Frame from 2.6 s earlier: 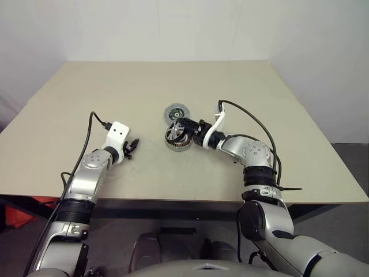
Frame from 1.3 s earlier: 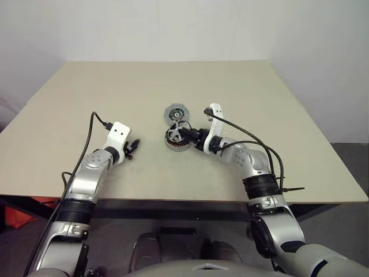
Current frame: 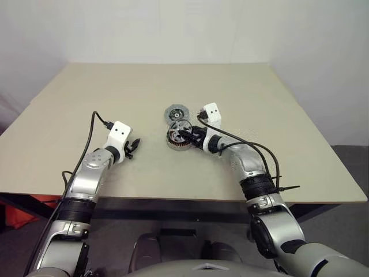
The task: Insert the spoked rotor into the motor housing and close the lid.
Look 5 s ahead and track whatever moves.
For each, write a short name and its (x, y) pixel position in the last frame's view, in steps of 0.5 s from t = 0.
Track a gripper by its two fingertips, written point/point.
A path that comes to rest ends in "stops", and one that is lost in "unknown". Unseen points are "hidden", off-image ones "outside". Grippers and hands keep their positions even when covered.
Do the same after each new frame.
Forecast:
right gripper: (178, 131)/(183, 129) (179, 130)/(190, 126) (179, 128)/(193, 122) (176, 127)/(190, 121) (178, 122)/(192, 114) (182, 117)/(194, 111) (185, 113)/(196, 109) (180, 119)/(191, 114) (180, 110)/(188, 105) (171, 127)/(175, 126) (169, 127)/(173, 126)

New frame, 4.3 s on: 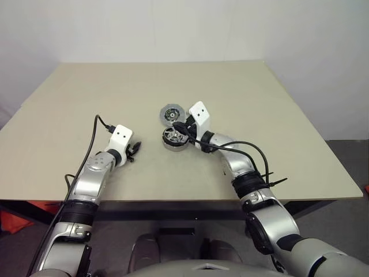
right gripper: (172, 124)/(176, 123) (170, 132)/(174, 131) (168, 120)/(172, 119) (167, 130)/(171, 129) (168, 128)/(171, 126) (169, 127)/(173, 126) (170, 124)/(173, 122) (170, 126)/(174, 125) (166, 126)/(169, 124) (162, 127)/(166, 125) (164, 121)/(167, 120)

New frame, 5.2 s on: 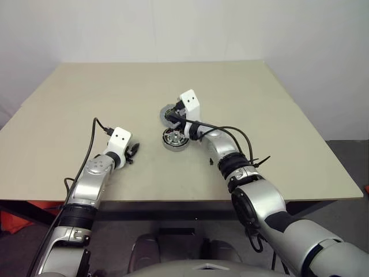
spoked rotor: (175, 137) (175, 137) (175, 137) (175, 137) (175, 136) (174, 136) (174, 136) (173, 136) (172, 135) (171, 132) (161, 133)
round motor housing: (175, 139) (175, 139) (175, 139) (175, 139) (175, 139) (174, 139) (174, 139) (173, 139) (172, 138) (171, 135) (161, 137)
grey motor lid: (172, 114) (172, 114) (172, 114) (172, 114) (171, 114) (171, 114) (171, 114) (169, 114) (171, 113) (179, 109) hidden
left gripper: (139, 143)/(129, 136) (139, 143)/(129, 136) (140, 143)/(129, 136) (140, 142)/(129, 135) (141, 141)/(130, 134) (140, 140)/(129, 133) (140, 141)/(129, 134) (142, 134)/(132, 128) (144, 130)/(133, 125) (145, 134)/(135, 129) (147, 138)/(138, 133)
right gripper: (165, 116)/(168, 114) (169, 125)/(172, 124) (169, 120)/(172, 118) (176, 126)/(178, 120) (181, 127)/(179, 112) (184, 152)/(177, 134) (184, 148)/(176, 134) (183, 149)/(175, 134) (182, 149)/(175, 133) (176, 146)/(171, 131) (160, 145)/(161, 127)

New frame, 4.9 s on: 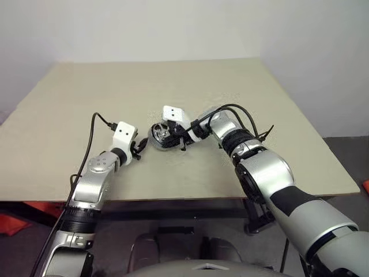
spoked rotor: (162, 133) (159, 132) (157, 132) (157, 132) (156, 133) (156, 133) (155, 133) (155, 134) stops
round motor housing: (161, 137) (159, 136) (157, 134) (157, 134) (156, 135) (156, 136) (155, 136) (155, 137) stops
left gripper: (148, 138)/(138, 133) (147, 140)/(137, 134) (146, 141)/(136, 136) (145, 141)/(136, 135) (145, 140)/(136, 134) (145, 139)/(135, 133) (145, 139)/(135, 133) (145, 139)/(135, 133) (146, 138)/(136, 132) (145, 138)/(135, 133) (133, 135)/(123, 130)
right gripper: (162, 145)/(161, 127) (154, 142)/(159, 127) (148, 139)/(158, 128) (147, 139)/(156, 129) (144, 143)/(150, 137) (147, 122)/(150, 118) (153, 120)/(156, 118) (155, 131)/(157, 129) (155, 119)/(159, 118) (165, 113)/(168, 112) (193, 120)/(196, 119)

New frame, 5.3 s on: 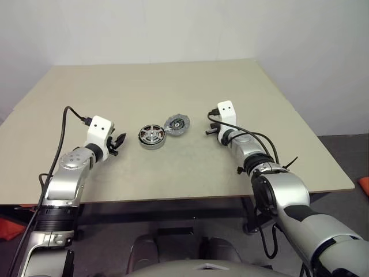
grey motor lid: (177, 125) (178, 124) (169, 120) (156, 126) (152, 132) stops
left gripper: (126, 133)/(115, 128) (122, 133)/(111, 128) (120, 134)/(109, 129) (117, 133)/(106, 129) (116, 133)/(105, 128) (118, 134)/(107, 129) (119, 135)/(109, 129) stops
right gripper: (210, 125)/(213, 123) (194, 123)/(197, 121) (171, 117)/(173, 115) (158, 118)/(162, 116) (155, 124)/(162, 120) (150, 129)/(162, 122) (147, 133)/(163, 123) (145, 133)/(159, 121) (144, 134)/(158, 121) (147, 134)/(158, 122) (144, 132)/(155, 121)

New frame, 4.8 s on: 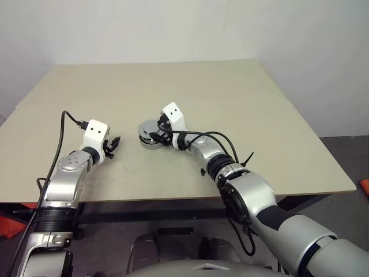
round motor housing: (152, 137) (152, 137) (152, 137) (152, 137) (152, 137) (156, 137) (161, 137) (164, 138) (167, 140) (168, 141) (165, 141)
grey motor lid: (152, 131) (150, 133) (150, 133) (151, 133) (151, 133) (155, 132) (160, 133) (163, 134) (167, 135) (168, 136) (164, 137)
left gripper: (121, 137)/(110, 132) (121, 137)/(110, 131) (123, 136)/(112, 131) (124, 136)/(113, 131) (131, 133)/(121, 129) (144, 123)/(134, 121) (150, 129)/(142, 125) (153, 132)/(144, 128) (156, 134)/(147, 131) (154, 138)/(145, 134) (140, 144)/(130, 141)
right gripper: (149, 133)/(158, 122) (142, 134)/(152, 123) (153, 150)/(154, 132) (144, 147)/(145, 132) (154, 130)/(153, 124) (158, 120)/(155, 117) (157, 118)/(153, 114) (157, 116)/(153, 112) (156, 115)/(152, 111) (156, 117)/(154, 111) (154, 128)/(163, 113)

